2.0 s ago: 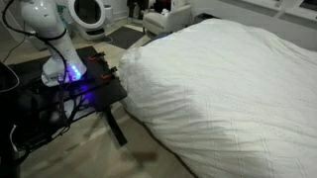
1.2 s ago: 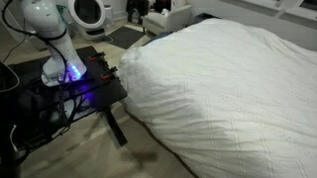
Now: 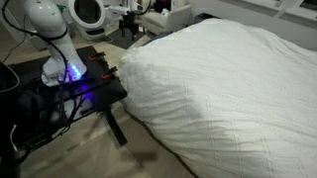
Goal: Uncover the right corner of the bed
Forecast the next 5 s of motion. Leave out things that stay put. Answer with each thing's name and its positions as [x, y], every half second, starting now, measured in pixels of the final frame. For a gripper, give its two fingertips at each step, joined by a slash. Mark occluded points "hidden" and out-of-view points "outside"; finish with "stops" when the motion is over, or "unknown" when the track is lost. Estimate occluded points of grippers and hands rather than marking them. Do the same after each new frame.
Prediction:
gripper: [133, 41]/[124, 38] [130, 46]/[121, 43] [129, 50]/[121, 47] [133, 52]/[125, 52] [136, 55]/[129, 55] [142, 58]/[134, 59] [143, 61]/[136, 62] [143, 62]/[137, 63] [142, 63]/[140, 63] [141, 64]/[141, 64] [143, 61]/[143, 61]

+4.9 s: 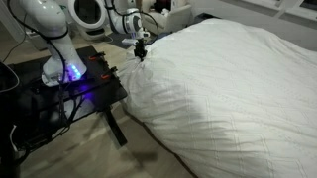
gripper: [142, 61]/[142, 61] [147, 55]/[147, 55] [159, 48]/[159, 48] [173, 41]/[173, 41] [188, 32]/[188, 32] [202, 26]/[202, 26] [232, 0]/[232, 0] [226, 2]/[220, 2] outside outside [166, 8]/[152, 2]

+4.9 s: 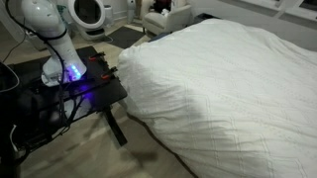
gripper: [169, 6]/[155, 1] [149, 18]/[136, 12] [128, 32]/[117, 28] [112, 42]/[101, 40] [113, 45]/[104, 46] [120, 48]/[112, 50] [125, 51]/[118, 53] [126, 56]/[121, 60] [128, 57]/[126, 60] [135, 47]/[135, 47] [138, 35]/[138, 35]

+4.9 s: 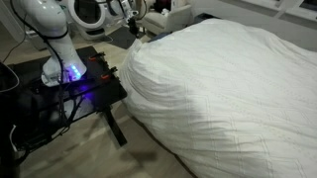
gripper: [138, 38]/[138, 38] [145, 25]/[145, 25] [163, 14]/[163, 14] [187, 7]/[187, 7] outside [236, 10]/[235, 10] [242, 24]/[240, 24] [230, 12]/[221, 11] [210, 9]/[199, 6] [188, 17]/[176, 11] [170, 26]/[158, 19]

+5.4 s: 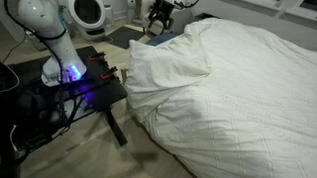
gripper: [161, 35]/[150, 29] [146, 48]/[135, 43] [138, 51]/[130, 47] [142, 53]/[136, 49] [141, 57]/[134, 53] [141, 58]/[133, 55] [145, 61]/[137, 59] [142, 61]/[140, 61] [145, 62]/[145, 62] [162, 55]/[161, 55] [184, 35]/[183, 35]

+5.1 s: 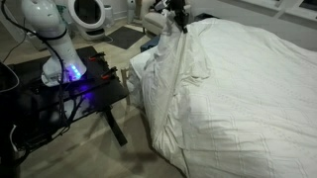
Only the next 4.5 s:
gripper: [186, 32]/[186, 32] [209, 9]/[209, 9] outside outside outside outside [187, 4]/[175, 2] [168, 16]/[157, 11] [161, 20]/[150, 14] [161, 20]/[150, 14]

